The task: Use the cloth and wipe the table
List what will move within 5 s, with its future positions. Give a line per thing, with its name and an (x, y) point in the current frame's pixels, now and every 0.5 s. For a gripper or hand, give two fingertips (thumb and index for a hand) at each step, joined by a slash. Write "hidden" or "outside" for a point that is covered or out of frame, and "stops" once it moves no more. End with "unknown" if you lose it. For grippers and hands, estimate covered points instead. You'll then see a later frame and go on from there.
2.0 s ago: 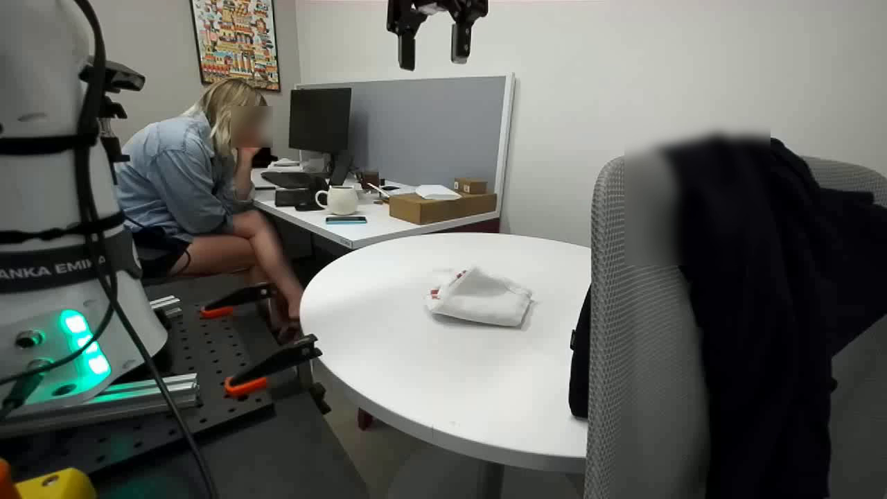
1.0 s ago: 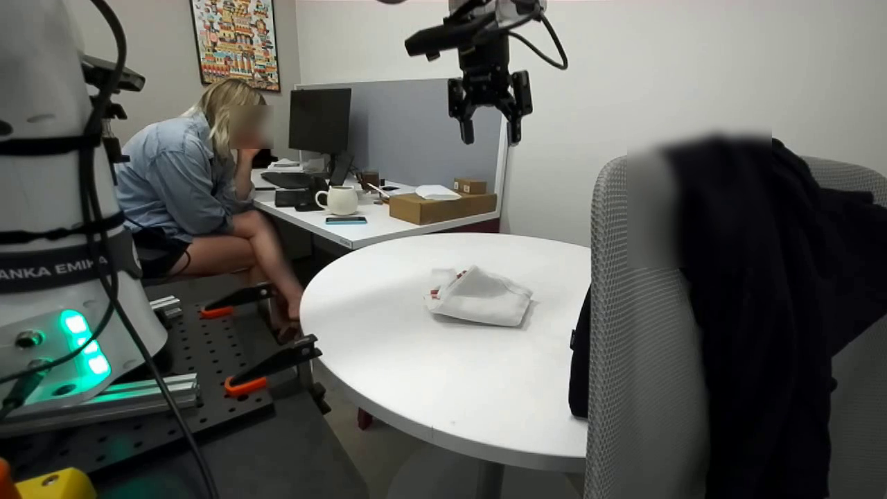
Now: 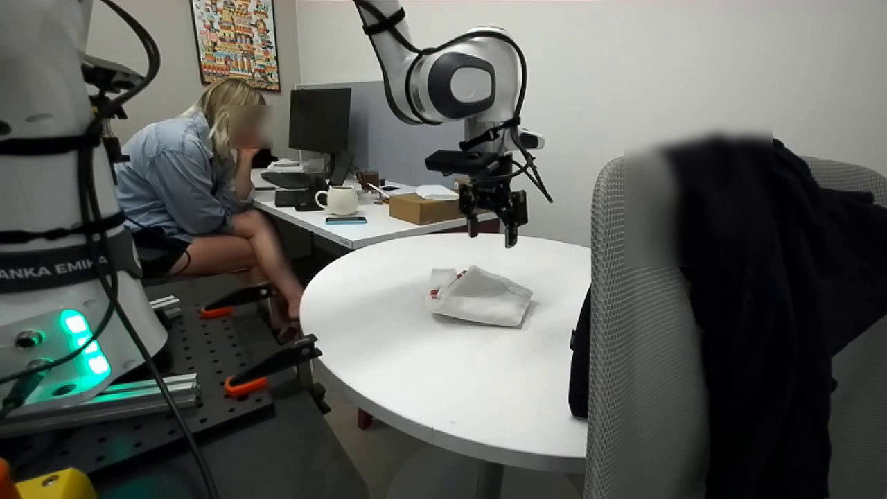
white cloth with red stripes: (480, 298) (480, 298) (480, 298) (481, 300) (479, 313) (481, 326) (518, 345) (529, 295) (488, 271) (439, 272) (433, 298)
gripper: (509, 247)/(475, 238) (493, 282)/(459, 269) (482, 297)/(450, 283) (484, 302)/(465, 295) (476, 305)/(474, 304) (477, 332)/(474, 331) (533, 345)/(530, 343) (533, 287)/(531, 286) (498, 262)/(496, 261) (446, 261)/(443, 260) (428, 302)/(425, 301)

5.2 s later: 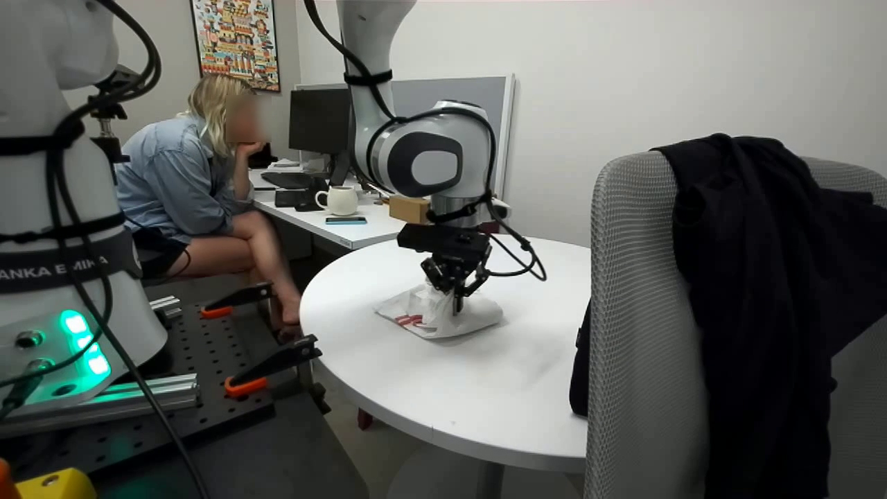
white cloth with red stripes: (441, 312) (516, 318) (498, 299) (461, 264) (448, 267) (437, 273) (425, 279) (458, 307) (461, 329) (405, 315) (339, 296)
seated person's hand: (249, 144)/(262, 143) (249, 144)/(262, 143) (249, 144)/(261, 143) (249, 144)/(261, 143) (249, 143)/(261, 142) (249, 142)/(261, 142) (249, 141)/(261, 141) (249, 143)/(262, 143) (249, 142)/(262, 142) (235, 135)/(246, 132) (218, 127)/(228, 122)
gripper: (454, 311)/(451, 311) (536, 306)/(533, 306) (508, 297)/(506, 296) (474, 253)/(472, 252) (454, 232)/(452, 231) (440, 254)/(438, 254) (437, 281)/(434, 280) (470, 308)/(467, 308) (477, 335)/(474, 334) (388, 322)/(385, 321) (349, 298)/(346, 298)

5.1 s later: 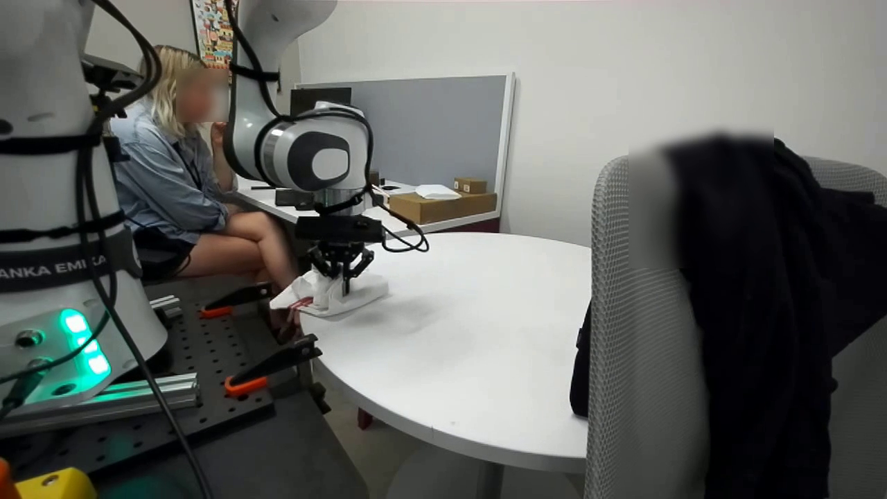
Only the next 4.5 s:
white cloth with red stripes: (330, 294) (307, 287) (293, 274) (305, 236) (369, 183) (442, 165) (479, 192) (486, 258) (483, 315) (482, 326)
seated person's hand: (216, 126)/(226, 121) outside outside (228, 121)/(235, 113) (234, 121)/(242, 113) stops
gripper: (345, 294)/(342, 294) (303, 281)/(300, 281) (295, 259)/(292, 259) (305, 202)/(302, 201) (368, 148)/(366, 148) (448, 127)/(446, 127) (492, 150)/(489, 150) (498, 190)/(493, 190) (506, 216)/(478, 213) (497, 203)/(462, 195)

